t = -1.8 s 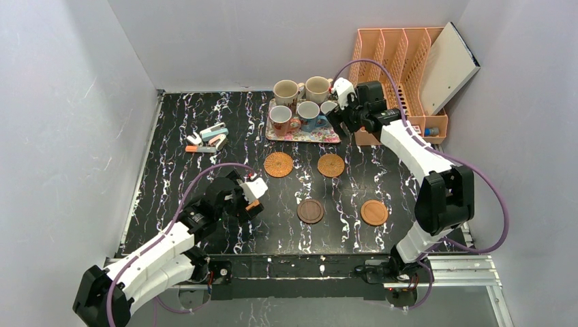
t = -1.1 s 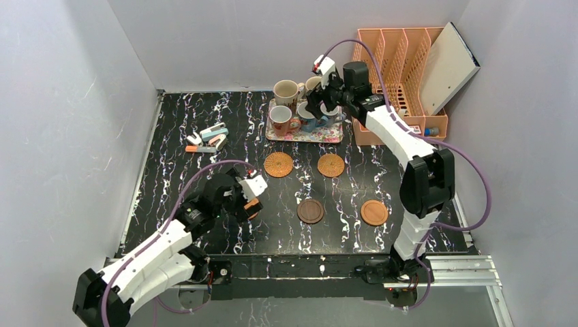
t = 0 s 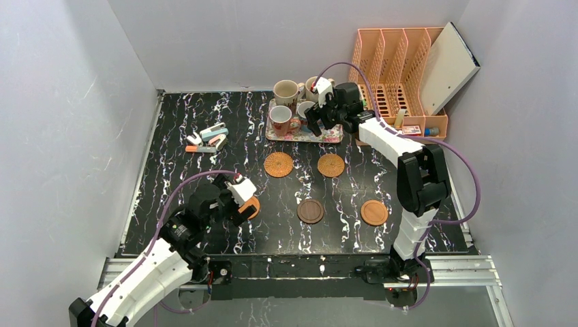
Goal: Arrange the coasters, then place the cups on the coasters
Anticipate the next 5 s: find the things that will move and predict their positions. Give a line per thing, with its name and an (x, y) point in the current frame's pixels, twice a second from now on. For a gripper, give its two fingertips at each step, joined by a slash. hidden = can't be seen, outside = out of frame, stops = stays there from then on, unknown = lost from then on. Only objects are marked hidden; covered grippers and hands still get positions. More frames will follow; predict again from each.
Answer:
tall cream mug with blue motif: (317, 92) (317, 92) (317, 92) (317, 92) (317, 92) (317, 93) (318, 94) (319, 92) (321, 90) (332, 79) (347, 71)
right gripper: (317, 135)/(307, 115) (317, 132)/(307, 112) (329, 97)/(315, 80) (328, 92)/(315, 73) (326, 92)/(316, 73) (327, 91)/(321, 78) (329, 91)/(326, 86) (330, 90)/(328, 84) (333, 86)/(330, 81) (344, 75)/(341, 69) (362, 69)/(359, 62)

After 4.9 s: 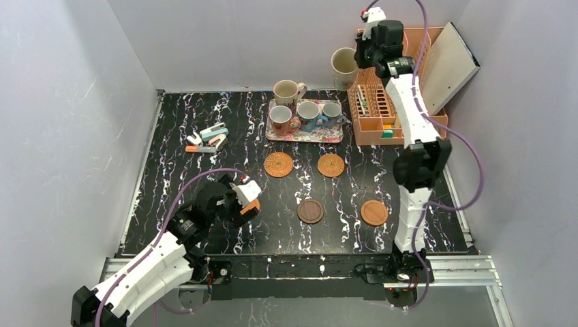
tall cream mug with blue motif: (345, 69) (363, 90) (384, 121) (382, 150) (387, 153) stops
left gripper: (257, 212)/(242, 194) (256, 212)/(241, 194) (255, 212)/(238, 194) (253, 211)/(236, 193) (250, 190)/(225, 176) (244, 175)/(216, 169) (237, 171)/(203, 167) (232, 169)/(194, 168) (228, 165)/(190, 166) stops
right gripper: (359, 66)/(357, 60) (379, 88)/(377, 81) (401, 117)/(400, 111) (397, 144)/(397, 138) (401, 147)/(400, 141) (399, 148)/(398, 137) (406, 145)/(403, 125) (415, 142)/(408, 124) (416, 153)/(406, 137) (414, 158)/(405, 144) (414, 161)/(405, 147)

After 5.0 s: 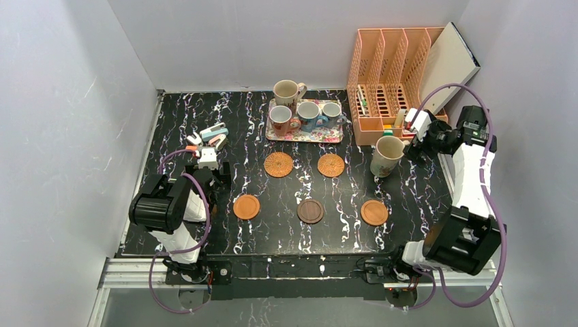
tall cream mug with blue motif: (387, 156) (387, 156) (387, 156) (387, 156) (386, 158) (384, 160) (382, 162) (381, 163) (381, 149) (351, 135) (336, 136)
right gripper: (414, 162)/(405, 147) (415, 155)/(407, 143) (415, 153)/(408, 141) (414, 157)/(407, 147) (410, 163)/(404, 154) (406, 170)/(401, 161) (402, 172)/(398, 166) (398, 171)/(396, 165) (396, 161)/(394, 156) (365, 147)/(363, 141) (349, 147)/(347, 140)

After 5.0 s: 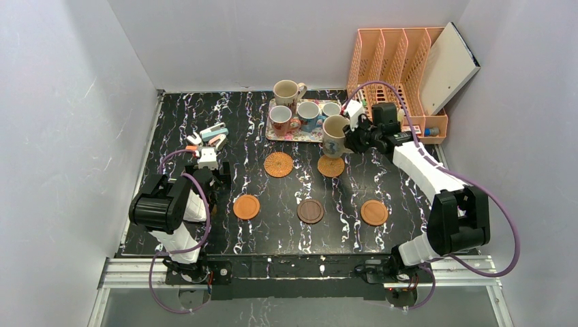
tall cream mug with blue motif: (336, 136) (336, 145) (333, 151) stops
right gripper: (349, 147)/(347, 141) (349, 155)/(347, 149) (347, 160)/(345, 153) (346, 161)/(344, 154) (346, 161)/(344, 155) (346, 162)/(344, 155) (350, 162)/(339, 144) (347, 122)/(335, 106) (327, 104)/(315, 87) (311, 93)/(299, 79) (308, 94)/(296, 81)

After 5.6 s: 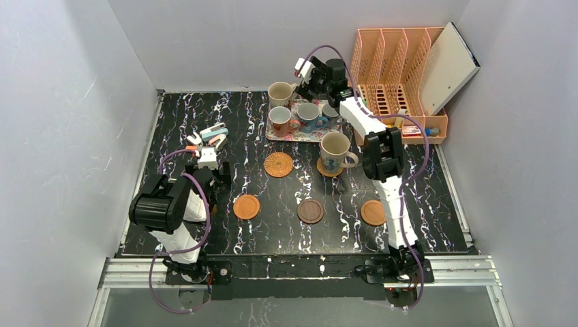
tall cream mug with red motif: (282, 97) (282, 97) (282, 97) (282, 97) (282, 97) (282, 96) (283, 95) (284, 89) (278, 80) (266, 78) (274, 111)
right gripper: (308, 100)/(296, 89) (306, 94)/(297, 88) (299, 97)/(288, 90) (292, 101)/(282, 94) (286, 105)/(276, 98) (282, 106)/(274, 99) (282, 104)/(274, 97) (284, 97)/(277, 90) (279, 86)/(272, 79) (267, 85)/(259, 77) (271, 116)/(262, 107)

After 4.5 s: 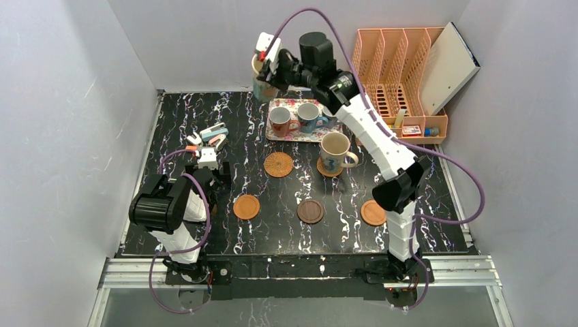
tall cream mug with red motif: (266, 78) (274, 111) (282, 141) (282, 148) stops
right gripper: (267, 85)/(259, 77) (271, 116)/(262, 107) (274, 144)/(265, 134) (274, 151)/(265, 140) (273, 154)/(264, 143) (273, 154)/(264, 143) (272, 155)/(263, 145) (271, 156)/(262, 145) (267, 161)/(256, 147) (283, 139)/(270, 119) (312, 101)/(303, 79)

